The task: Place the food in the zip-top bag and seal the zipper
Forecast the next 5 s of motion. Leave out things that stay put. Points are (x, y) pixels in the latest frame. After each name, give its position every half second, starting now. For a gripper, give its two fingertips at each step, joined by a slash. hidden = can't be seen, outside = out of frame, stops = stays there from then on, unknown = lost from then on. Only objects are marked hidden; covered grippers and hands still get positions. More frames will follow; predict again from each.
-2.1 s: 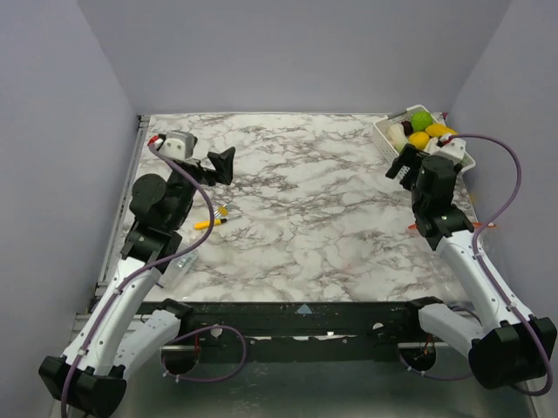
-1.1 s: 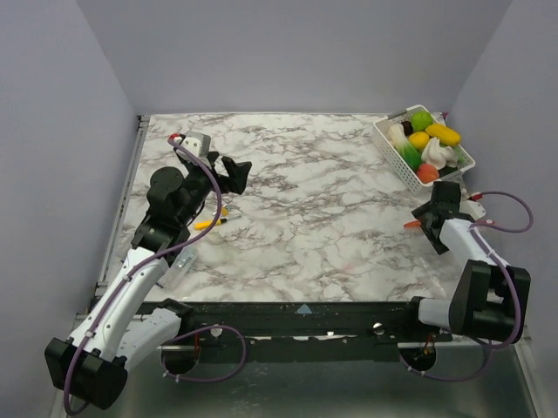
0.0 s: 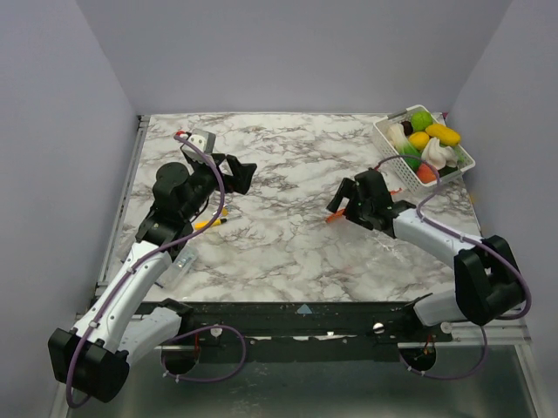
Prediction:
clear zip-top bag with orange zipper: (380, 237) (380, 237) (382, 239) (365, 231) (341, 204) (320, 197) (285, 180) (262, 177) (263, 196) (270, 198) (276, 198)
robot's left gripper: (225, 155)/(255, 163) (227, 155)/(256, 163) (234, 157)/(261, 165) (252, 161)/(274, 167) (274, 175)/(291, 180) (279, 183)/(292, 185) (268, 177)/(268, 177) (256, 156)/(256, 156) (270, 183)/(270, 183) stops
robot's right gripper: (331, 206)/(354, 218) (355, 192)/(377, 207) (371, 210)/(374, 212) (348, 199)/(348, 199) (317, 180)/(317, 180) (303, 178)/(303, 178) (294, 176)/(294, 176) (287, 177)/(298, 180) (291, 189)/(300, 191) (291, 190)/(291, 190) (295, 190)/(295, 190)

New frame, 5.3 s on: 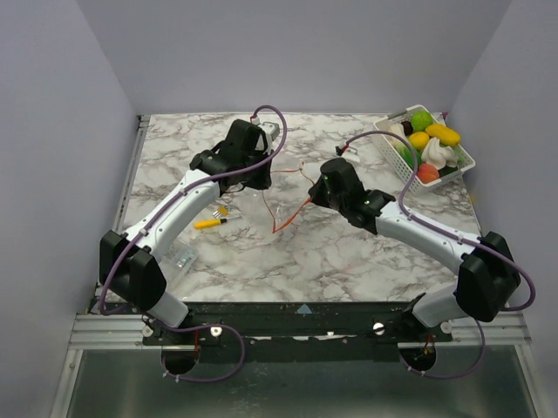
clear zip-top bag with orange zipper: (279, 198) (278, 201) (277, 204) (277, 204) (278, 206) stops
green and white bok choy: (405, 147) (405, 147) (405, 147) (405, 147) (405, 147) (405, 148) (404, 148) (401, 140) (401, 128) (394, 131) (366, 180)
yellow lemon: (419, 140) (419, 140) (419, 140) hidden (419, 140) hidden hidden hidden hidden (397, 147) (398, 147)
robot's left gripper: (270, 183)/(270, 183) (281, 189)/(281, 189) (283, 191)/(283, 191) (284, 192)/(284, 192) (289, 194)/(289, 194) (292, 200)/(292, 200) (293, 201)/(293, 201) (293, 203)/(293, 203) (293, 203)/(293, 203) (293, 202)/(293, 202) (291, 198)/(291, 198)
robot's right gripper: (311, 191)/(311, 191) (311, 191)/(315, 192) (320, 166)/(336, 169) (393, 124)/(414, 133) (395, 121)/(414, 126) (390, 132)/(408, 135) (391, 134)/(407, 135) (392, 136)/(399, 136) (395, 114)/(402, 113) (391, 84)/(398, 85) (347, 153)/(351, 158)

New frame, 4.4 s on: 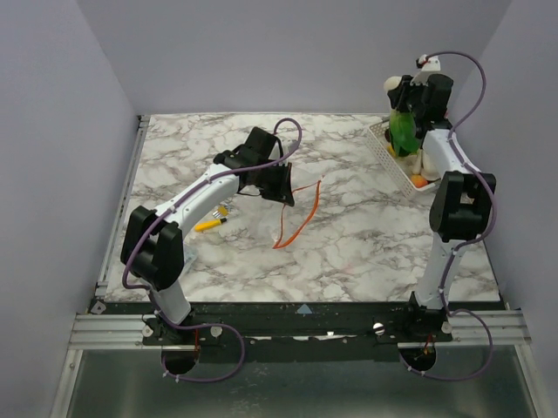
green and white bok choy: (401, 118) (374, 167) (346, 215) (329, 225) (313, 230) (311, 235) (314, 240) (316, 240) (317, 239) (315, 234) (308, 234)
robot's right gripper: (392, 92)/(399, 91) (355, 117)/(360, 121) (328, 185)/(332, 190) (307, 205)/(311, 211) (303, 200)/(306, 207) (295, 192)/(298, 198) (294, 200)/(299, 203) (295, 204)/(301, 206) (299, 204)/(305, 206) (307, 202)/(314, 205) (294, 193)/(305, 199)

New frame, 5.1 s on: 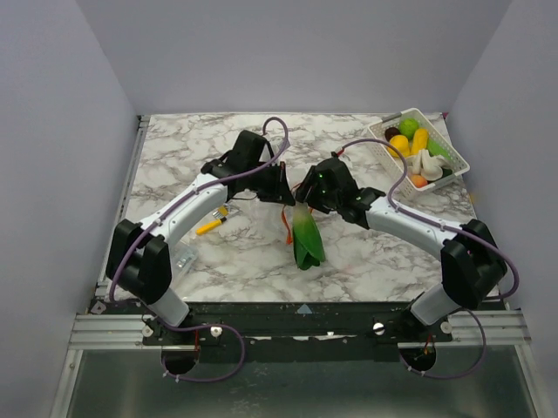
clear zip-top bag with orange zipper: (282, 211) (274, 218) (276, 218) (277, 216) (278, 214) (293, 198) (305, 187) (299, 200) (301, 209) (292, 212) (293, 209)
green and white bok choy: (306, 234) (308, 249) (303, 259) (303, 256) (303, 245) (305, 217) (307, 193) (302, 202) (310, 219) (303, 226) (300, 224)
robot's left gripper: (295, 202)/(295, 202) (294, 210)/(294, 210) (295, 209)/(295, 209) (295, 209)/(295, 209) (296, 205)/(296, 205) (302, 200)/(302, 200) (312, 206)/(312, 206) (314, 209)/(314, 209) (308, 204)/(308, 204) (302, 201)/(302, 201) (303, 202)/(303, 202)
robot's right gripper: (293, 195)/(307, 201) (300, 218)/(317, 218) (292, 260)/(314, 253) (300, 259)/(313, 256) (304, 248)/(304, 248) (304, 216)/(304, 216) (306, 202)/(306, 202) (296, 208)/(297, 208) (298, 214)/(312, 219) (306, 202)/(324, 206) (318, 217)/(330, 220)

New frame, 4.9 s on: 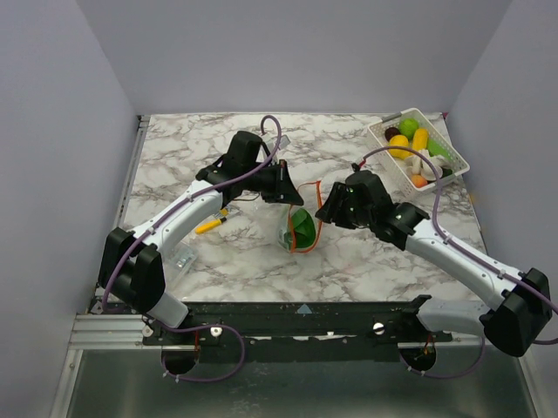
clear zip-top bag with orange zipper: (292, 212) (299, 197) (295, 188) (289, 183) (282, 192) (279, 199) (279, 201) (279, 203) stops
green and white bok choy: (300, 226) (301, 213) (297, 206) (290, 203) (281, 209) (277, 215) (277, 216) (276, 219) stops
yellow lemon: (398, 146) (398, 146) (398, 146) (398, 146) (398, 146) hidden hidden (398, 147) (400, 140) (404, 128) (378, 141)
robot's left gripper: (303, 202)/(303, 202) (301, 199)/(301, 199) (286, 176)/(286, 176) (271, 171)/(271, 171) (270, 179)/(270, 179) (269, 178)/(269, 178) (270, 179)/(270, 179) (273, 182)/(273, 182) stops
robot's right gripper: (318, 213)/(330, 216) (314, 209)/(314, 209) (309, 179)/(309, 179) (304, 178)/(304, 178) (302, 173)/(312, 173) (347, 139)/(361, 142) (409, 147)/(423, 153) (393, 129)/(411, 136) (393, 139)/(406, 143) (401, 128)/(411, 131) (377, 146)/(385, 150)

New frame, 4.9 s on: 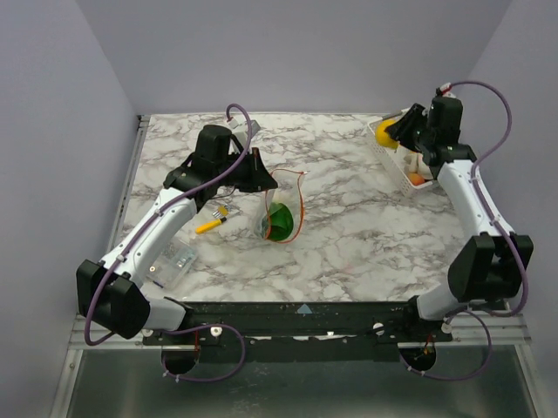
green and white bok choy: (278, 221) (279, 221) (279, 221) (278, 221) (285, 218) (289, 217) (287, 218) (287, 219) stops
yellow lemon: (389, 133) (333, 173) (285, 203) (282, 197) (282, 193) (274, 191) (260, 191) (262, 192) (262, 192) (264, 192) (267, 193)
robot's right gripper: (390, 130)/(398, 135) (338, 183)/(342, 181) (292, 201)/(293, 194) (287, 196)/(290, 189) (292, 189)/(297, 183) (274, 189)/(287, 184) (276, 186)/(294, 183) (310, 170)/(328, 169) (368, 143)/(384, 150) (396, 123)/(415, 131) (409, 122)/(430, 129)

